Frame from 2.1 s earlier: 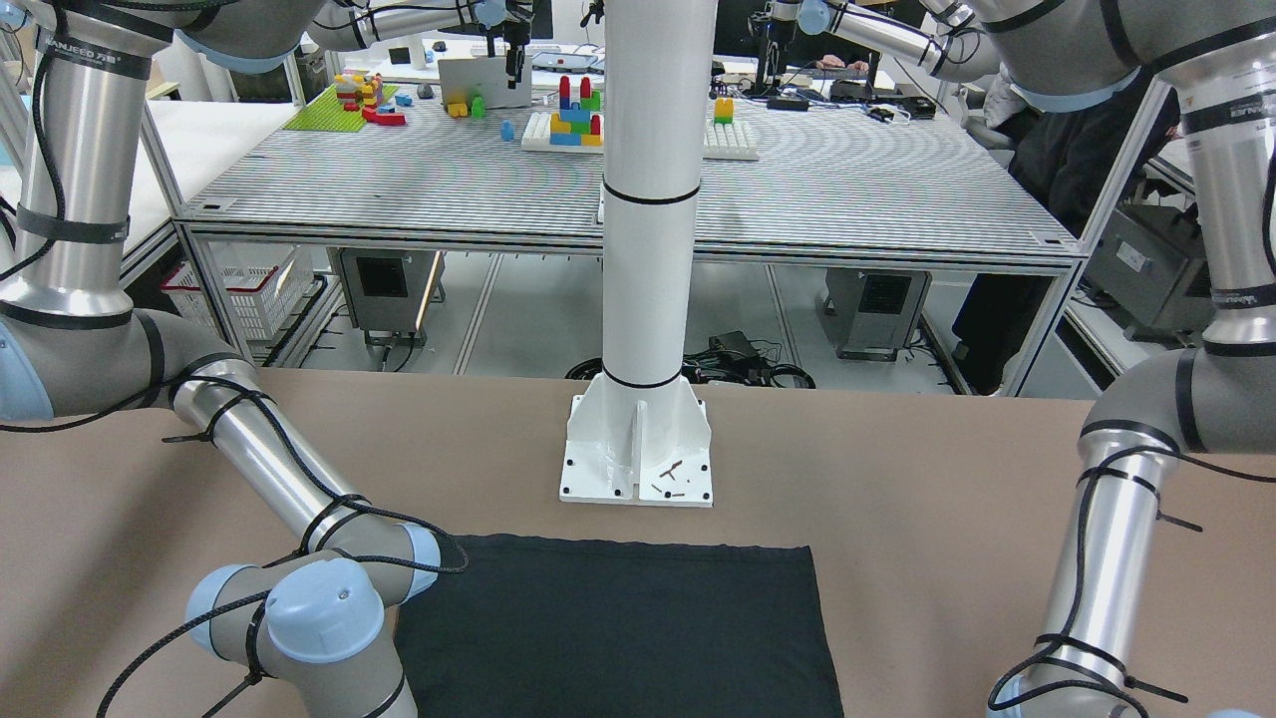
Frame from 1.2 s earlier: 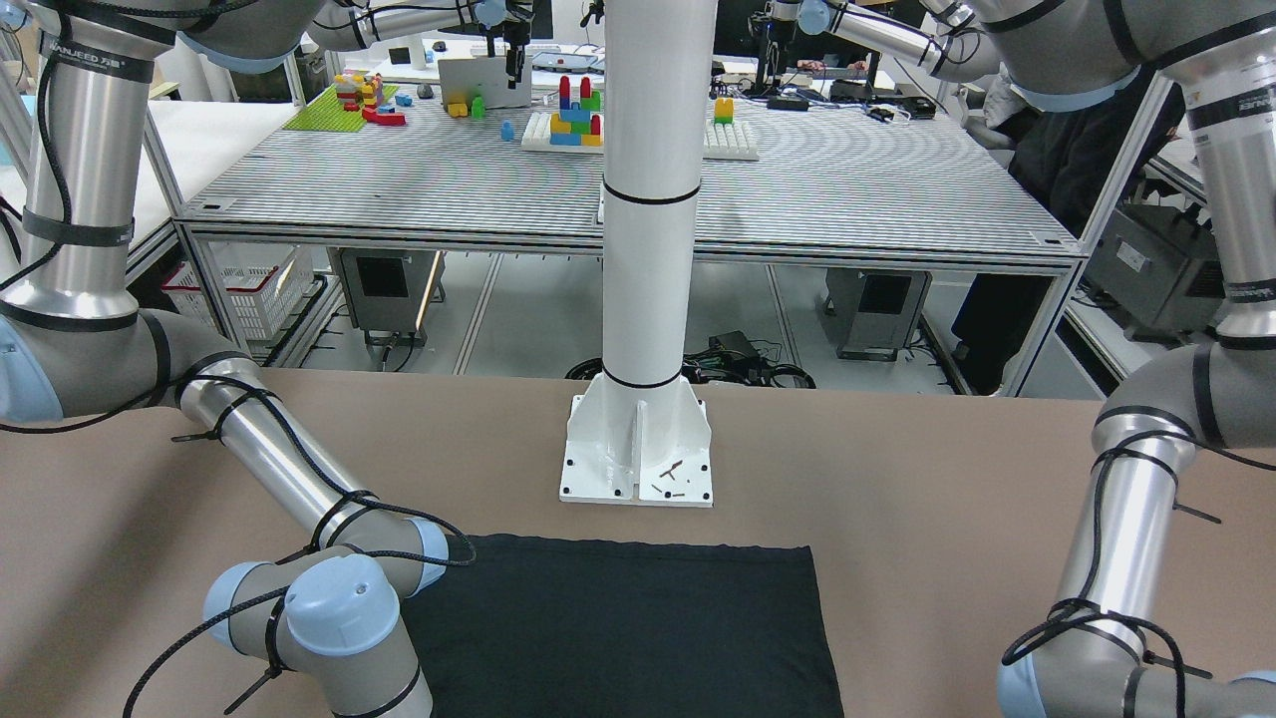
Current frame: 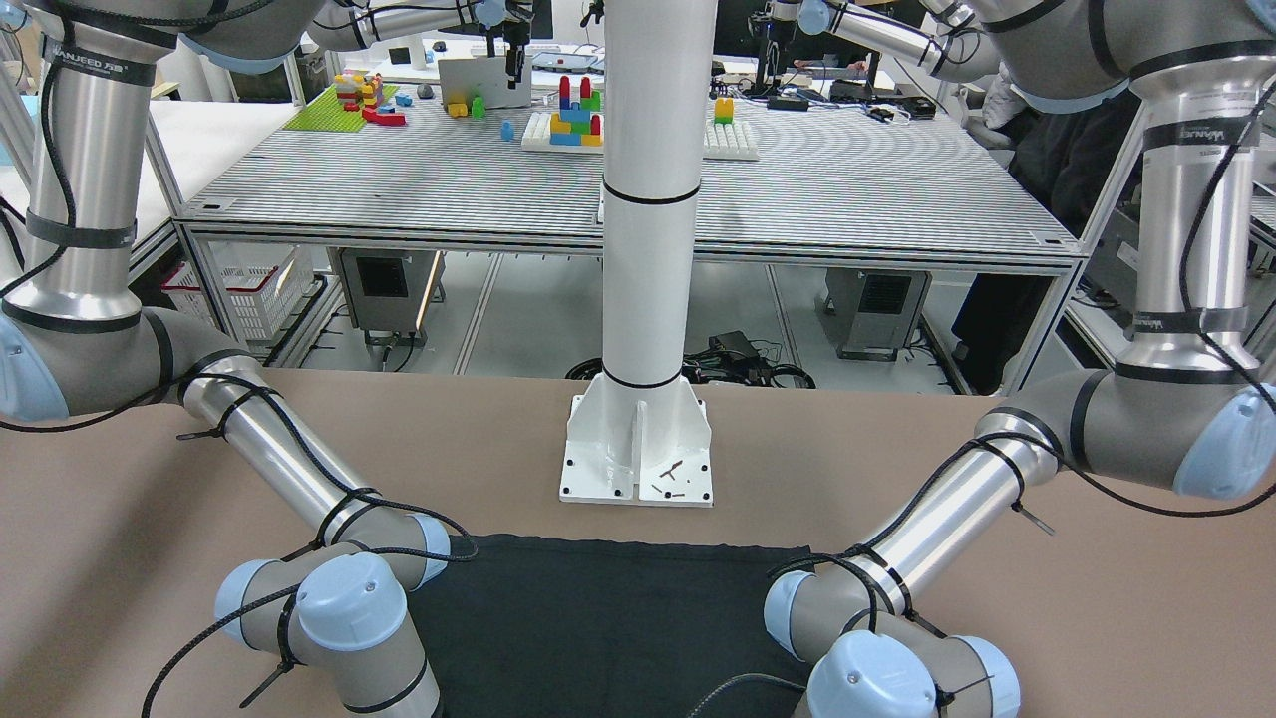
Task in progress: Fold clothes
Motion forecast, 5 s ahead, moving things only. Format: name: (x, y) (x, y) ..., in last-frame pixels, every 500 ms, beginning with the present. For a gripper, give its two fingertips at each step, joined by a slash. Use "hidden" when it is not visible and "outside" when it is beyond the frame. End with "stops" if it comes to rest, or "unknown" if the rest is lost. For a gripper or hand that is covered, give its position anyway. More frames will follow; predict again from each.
left gripper: outside outside outside (433, 590)/(492, 610) (415, 563)/(465, 581) (400, 532)/(435, 546) (411, 528)/(435, 538) (422, 525)/(435, 530) (430, 522)/(435, 524) stops
right gripper: outside outside outside (758, 696)/(831, 704) (762, 677)/(835, 689) (768, 654)/(840, 670) (771, 646)/(842, 661) (774, 637)/(844, 652) (781, 614)/(841, 625) (795, 570)/(832, 573) (803, 548)/(824, 549)

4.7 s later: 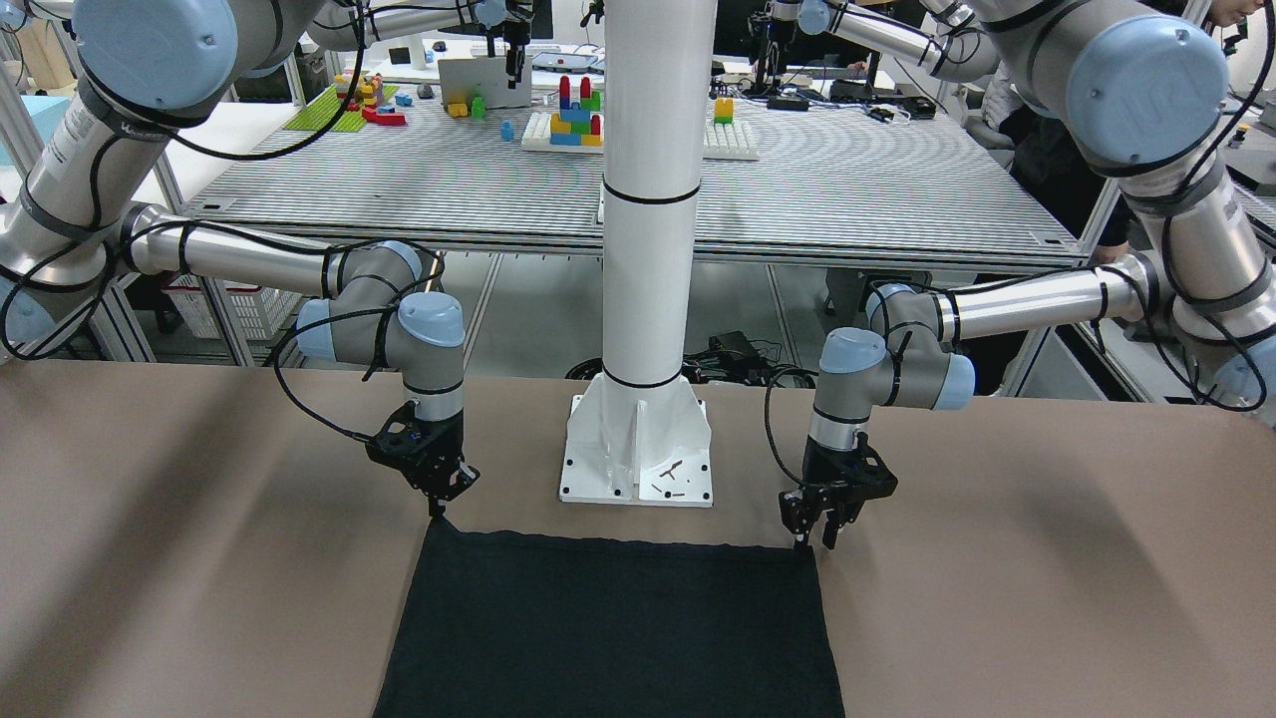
black garment: (610, 630) (610, 630) (610, 630) (610, 630) (610, 630) (610, 630) (610, 630) (609, 628) (608, 632) (608, 666) (497, 691)
left gripper: (433, 519)/(439, 521) (433, 519)/(439, 521) (433, 519)/(439, 521) (433, 517)/(439, 519) (432, 517)/(438, 519) (431, 517)/(437, 519) (431, 516)/(437, 518) (431, 512)/(437, 514) (419, 543)/(426, 545) (377, 667)/(385, 671) outside
right gripper: (801, 548)/(827, 548) (804, 548)/(821, 549) (807, 548)/(816, 550) (807, 548)/(813, 550) (807, 547)/(813, 549) (805, 545)/(811, 547) (803, 541)/(809, 543) (798, 529)/(806, 531) (794, 555)/(803, 557) (811, 667)/(819, 669) outside

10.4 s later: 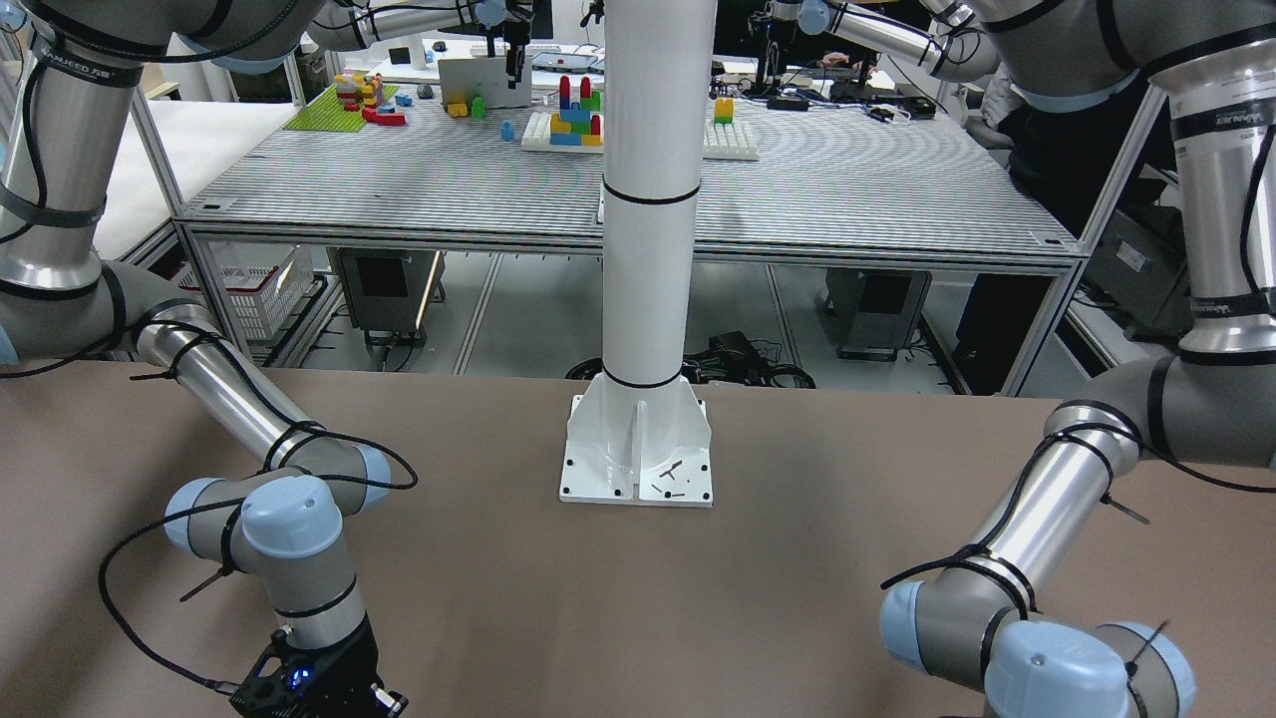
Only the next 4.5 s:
left gripper: outside outside (516, 496)/(512, 502) (521, 446)/(517, 454) (520, 453)/(518, 464) (518, 486)/(517, 500) (515, 519)/(517, 537) (515, 525)/(518, 543) stops

